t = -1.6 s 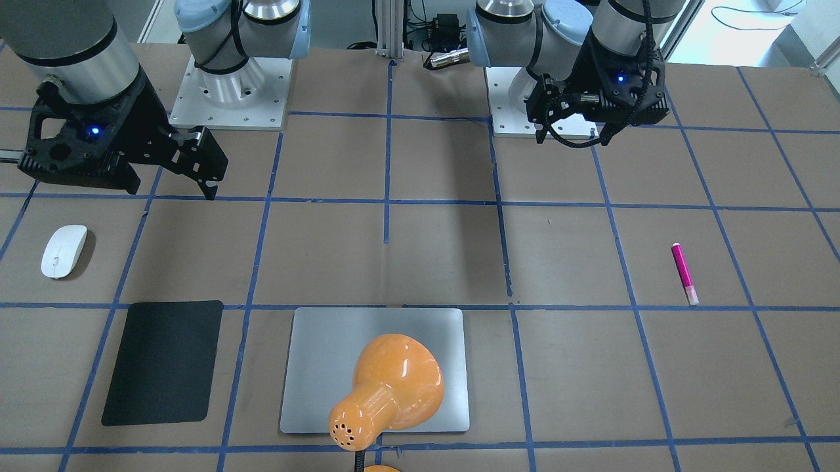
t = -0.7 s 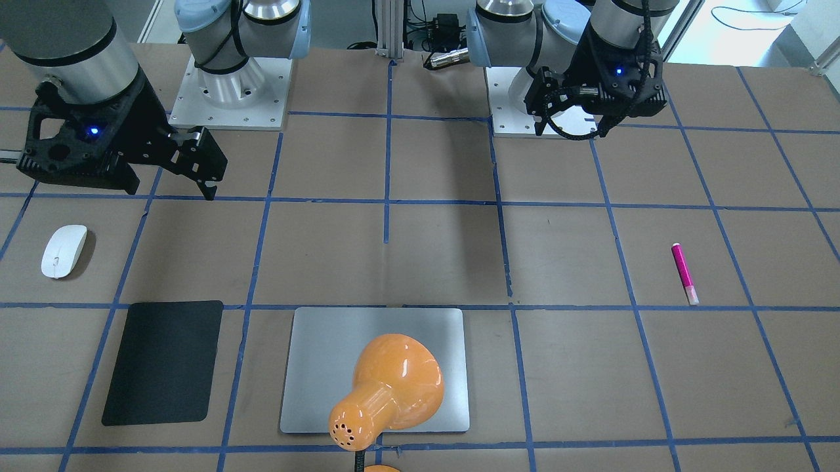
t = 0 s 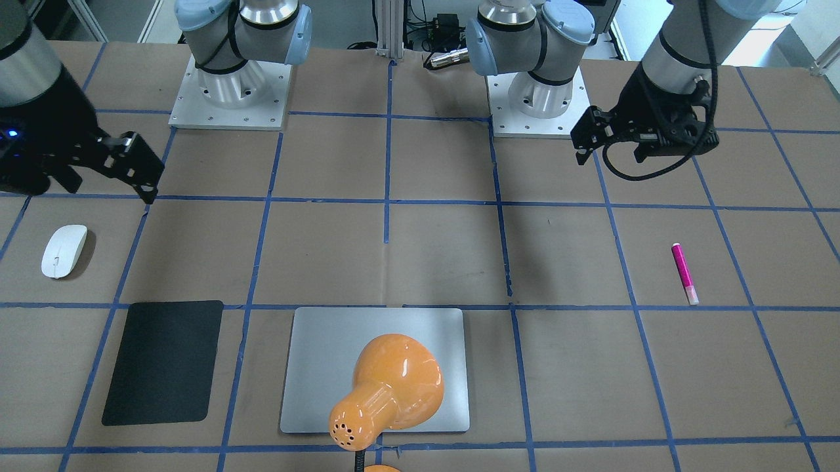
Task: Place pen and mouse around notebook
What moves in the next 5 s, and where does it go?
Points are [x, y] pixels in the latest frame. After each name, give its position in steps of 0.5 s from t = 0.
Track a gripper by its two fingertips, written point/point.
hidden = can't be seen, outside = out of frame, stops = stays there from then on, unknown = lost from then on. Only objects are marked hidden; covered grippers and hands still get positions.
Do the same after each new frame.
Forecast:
white computer mouse: [64, 250] [64, 250] [64, 250] [64, 250] [64, 250] [64, 250] [64, 250] [64, 250] [78, 263] [111, 294] [144, 325]
pink pen: [684, 273] [684, 273] [684, 273] [684, 273] [684, 273] [684, 273] [689, 274] [706, 277] [696, 280] [648, 282] [601, 284]
robot's left gripper: [635, 161]/[582, 163] [693, 198]/[644, 198] [717, 220]/[672, 221] [713, 242]/[672, 243] [709, 263]/[669, 264] [703, 273]/[666, 274] [687, 277]/[677, 277] [702, 281]/[695, 281] [709, 284]/[701, 286] [667, 287]/[661, 290] [606, 285]/[601, 291]
robot's right gripper: [148, 198]/[78, 188] [46, 191]/outside [26, 194]/outside [48, 217]/outside [67, 241]/[18, 236] [80, 249]/[34, 246] [85, 252]/[41, 250] [86, 251]/[48, 249] [80, 251]/[50, 250] [86, 272]/[53, 273] [160, 315]/[126, 318]

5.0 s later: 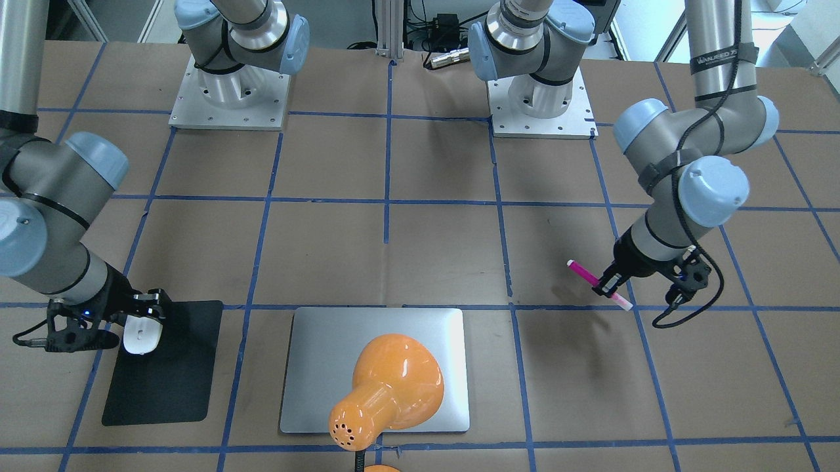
white computer mouse: [144, 325] [151, 336] [158, 347] [163, 355] stops
pink pen: [600, 285] [544, 280] [487, 275] [441, 270] [418, 267] [395, 264] [387, 263] stops
robot's left gripper: [604, 285]/[600, 291] [526, 281]/[522, 288] [477, 274]/[474, 282] [441, 269]/[439, 276] [403, 265]/[402, 272] [389, 262]/[388, 269] [391, 259]/[390, 267] [393, 252]/[389, 274] [431, 253]/[410, 291] [501, 256]/[465, 283] [596, 224]/[545, 239]
robot's right gripper: [161, 316]/[128, 319] [188, 338]/[155, 341] [182, 350]/[148, 353] [180, 339]/[126, 341] [173, 283]/[114, 282] [222, 235]/[159, 233] [242, 202]/[176, 200] [231, 194]/[163, 190] [229, 204]/[160, 201] stops

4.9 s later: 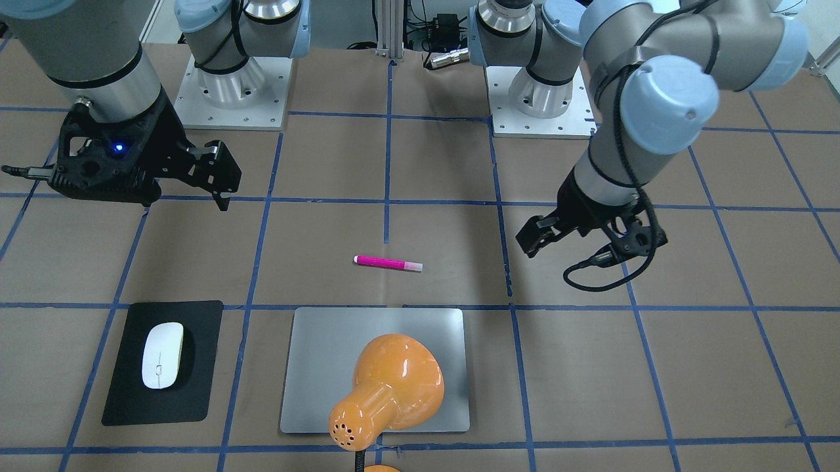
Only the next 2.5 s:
robot's left gripper: [575, 234]/[528, 253] [629, 199]/[572, 205] [624, 189]/[567, 189] [619, 190]/[562, 189] [610, 184]/[553, 184] [609, 180]/[552, 181]

